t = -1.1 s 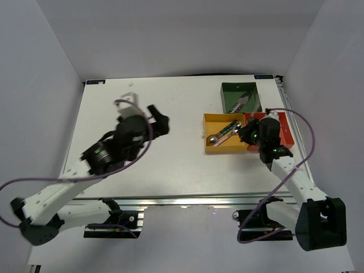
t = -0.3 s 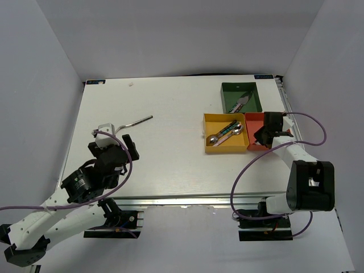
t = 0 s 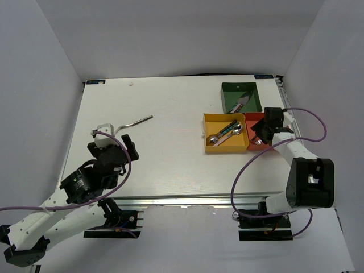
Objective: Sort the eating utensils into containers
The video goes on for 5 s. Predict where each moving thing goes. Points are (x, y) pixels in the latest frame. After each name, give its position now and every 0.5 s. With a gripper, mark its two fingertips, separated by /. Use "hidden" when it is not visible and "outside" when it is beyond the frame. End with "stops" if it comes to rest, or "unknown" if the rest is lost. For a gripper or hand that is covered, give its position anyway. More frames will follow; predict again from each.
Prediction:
dark-handled fork: (134, 123) (134, 123) hidden (136, 130) (136, 130) (136, 130) (136, 130) (143, 135) (198, 151) (211, 159) (253, 132)
robot's left gripper: (111, 147)/(133, 143) (115, 143)/(136, 138) (125, 112)/(143, 115) (132, 117)/(145, 119) (129, 115)/(146, 114) (136, 132)/(148, 121) (135, 138)/(143, 128) (145, 140)/(145, 140) (197, 159)/(197, 159) (203, 159)/(212, 164) (173, 149)/(190, 152)
robot's right gripper: (255, 129)/(262, 137) (255, 111)/(268, 122) (230, 140)/(241, 144) (228, 144)/(238, 144) (228, 141)/(238, 142) (228, 140)/(238, 141) (229, 141)/(239, 142) (221, 149)/(227, 149) (204, 147)/(211, 150) (202, 144)/(204, 145) (247, 120)/(250, 122)

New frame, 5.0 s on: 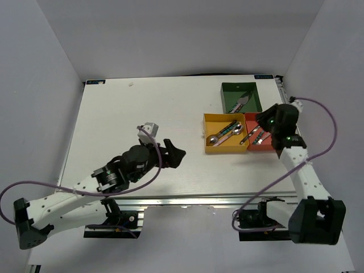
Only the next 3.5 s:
dark-handled fork: (253, 132) (262, 132) (262, 133) (261, 130) stops
robot's left gripper: (168, 149)/(185, 151) (149, 155)/(166, 159) (150, 156)/(167, 160) (149, 156)/(166, 160) (116, 135)/(138, 128) (80, 130)/(103, 118) (69, 137)/(89, 123) unknown
robot's right gripper: (257, 116)/(259, 118) (274, 118)/(276, 121) (271, 122)/(274, 125) (269, 115)/(279, 125) (234, 108)/(253, 110) (270, 133)/(294, 133) (285, 148)/(311, 148) unknown

